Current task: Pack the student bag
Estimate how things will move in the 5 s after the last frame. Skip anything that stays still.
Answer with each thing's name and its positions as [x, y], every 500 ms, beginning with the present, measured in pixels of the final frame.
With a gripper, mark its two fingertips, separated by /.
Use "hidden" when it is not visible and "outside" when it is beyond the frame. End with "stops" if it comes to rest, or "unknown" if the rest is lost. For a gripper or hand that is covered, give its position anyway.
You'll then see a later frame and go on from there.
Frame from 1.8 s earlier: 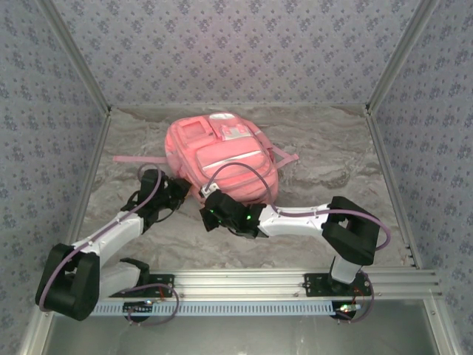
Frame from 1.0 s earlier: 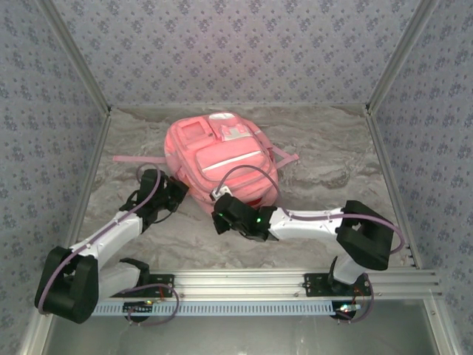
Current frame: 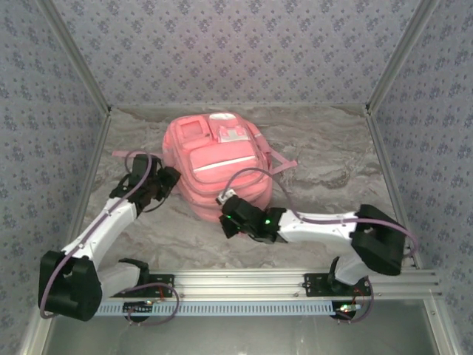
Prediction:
pink backpack: [217, 164] [214, 160] [212, 157] [212, 157] [212, 157] [212, 159] [212, 161] [211, 162] [208, 161] [206, 159] [205, 158]
robot's left gripper: [173, 184]/[177, 176] [157, 201]/[165, 187] [165, 200]/[171, 189] [165, 197]/[171, 185] [171, 191]/[171, 191] [170, 191]/[170, 191] [170, 190]/[170, 190] [170, 190]/[170, 190] [164, 190]/[169, 182] [156, 204]/[165, 190] [165, 200]/[169, 193]
robot's right gripper: [224, 217]/[224, 216] [190, 214]/[190, 213] [188, 215]/[189, 215] [188, 216]/[188, 216] [187, 217]/[187, 216] [192, 218]/[192, 217] [204, 218]/[205, 217] [219, 216]/[220, 216] [213, 217]/[213, 217] [182, 215]/[182, 215] [182, 215]/[182, 215]

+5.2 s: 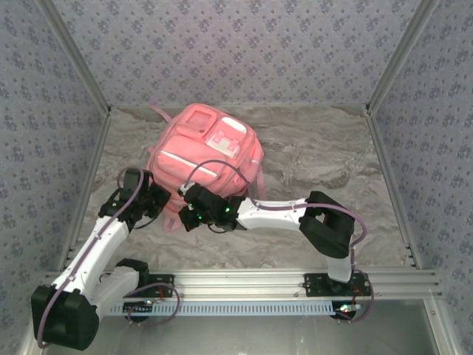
pink backpack: [205, 158] [205, 159] [204, 161] [200, 161] [196, 159] [196, 159] [195, 159] [194, 159] [197, 158] [209, 155] [230, 157]
robot's left gripper: [166, 197]/[167, 195] [166, 197]/[167, 196] [164, 196]/[165, 195] [154, 195]/[160, 187] [162, 207]/[169, 193] [169, 202]/[172, 197] [168, 195]/[168, 195] [167, 194]/[167, 194] [171, 194]/[171, 194] [200, 192]/[200, 192] [252, 192]/[254, 191]
robot's right gripper: [182, 215]/[183, 215] [197, 219]/[198, 219] [212, 212]/[212, 212] [215, 210]/[216, 210] [188, 213]/[188, 213] [188, 214]/[188, 214] [201, 214]/[201, 214] [217, 208]/[218, 208] [231, 200]/[240, 199] [258, 184]/[271, 184] [295, 185]/[311, 186]

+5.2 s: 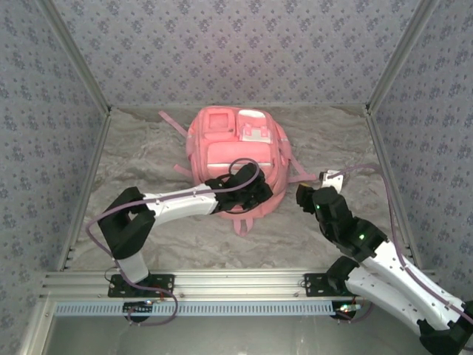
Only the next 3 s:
robot's left gripper: [263, 197]/[268, 193] [232, 182]/[255, 182] [137, 168]/[165, 165] [124, 178]/[149, 172] [136, 172]/[160, 170] stops
robot's right gripper: [303, 185]/[320, 188] [297, 186]/[326, 187] [288, 182]/[316, 175] [328, 175]/[355, 180] [315, 162]/[339, 163] [314, 168]/[339, 169] [314, 168]/[339, 169]

